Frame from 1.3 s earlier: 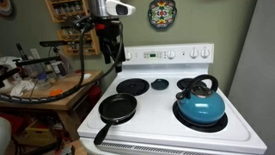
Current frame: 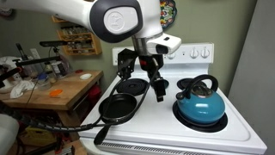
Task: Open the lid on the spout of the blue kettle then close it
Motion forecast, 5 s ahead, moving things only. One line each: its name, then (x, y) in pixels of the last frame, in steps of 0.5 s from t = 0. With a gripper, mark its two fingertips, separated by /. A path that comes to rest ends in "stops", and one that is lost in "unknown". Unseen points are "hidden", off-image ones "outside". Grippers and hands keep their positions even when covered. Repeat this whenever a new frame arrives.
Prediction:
gripper: (160, 101)/(154, 87) (162, 100)/(155, 87) (172, 102)/(164, 89) (183, 105)/(172, 92) (184, 103)/(175, 92) (183, 101)/(176, 92) (183, 101)/(177, 94) stops

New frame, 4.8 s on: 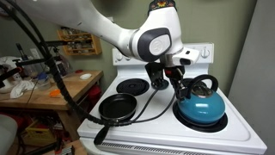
black kettle spout lid: (180, 96) (180, 96) (182, 95) (184, 94) (188, 92) (190, 91) (190, 91) (189, 92) (188, 93) (185, 95) (184, 96)
gripper: (182, 100)/(178, 95) (182, 99)/(178, 94) (183, 98)/(179, 92) (184, 97)/(180, 91) (187, 96)/(183, 90) (189, 94)/(184, 89) (189, 94)/(184, 89) (189, 94)/(184, 89) (187, 96)/(182, 90) (186, 97)/(181, 91) (185, 98)/(179, 91)

